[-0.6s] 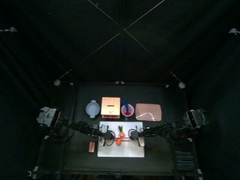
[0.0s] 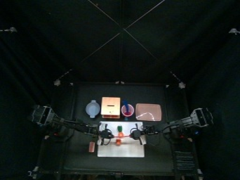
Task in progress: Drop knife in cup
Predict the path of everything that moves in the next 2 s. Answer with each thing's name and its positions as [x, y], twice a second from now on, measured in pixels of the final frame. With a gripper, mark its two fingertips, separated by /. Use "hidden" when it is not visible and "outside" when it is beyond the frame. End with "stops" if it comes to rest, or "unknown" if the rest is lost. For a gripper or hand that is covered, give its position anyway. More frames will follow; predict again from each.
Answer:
red plastic knife: [124, 136] [128, 131] [132, 126] [136, 113] [133, 109]
robot's left gripper: [114, 137]/[113, 139] [118, 129]/[116, 139] [117, 128]/[116, 137] [114, 125]/[113, 135] [112, 124]/[112, 133]
robot's right gripper: [130, 137]/[130, 137] [135, 134]/[135, 133] [141, 124]/[141, 124] [147, 109]/[147, 109] [140, 109]/[140, 108]

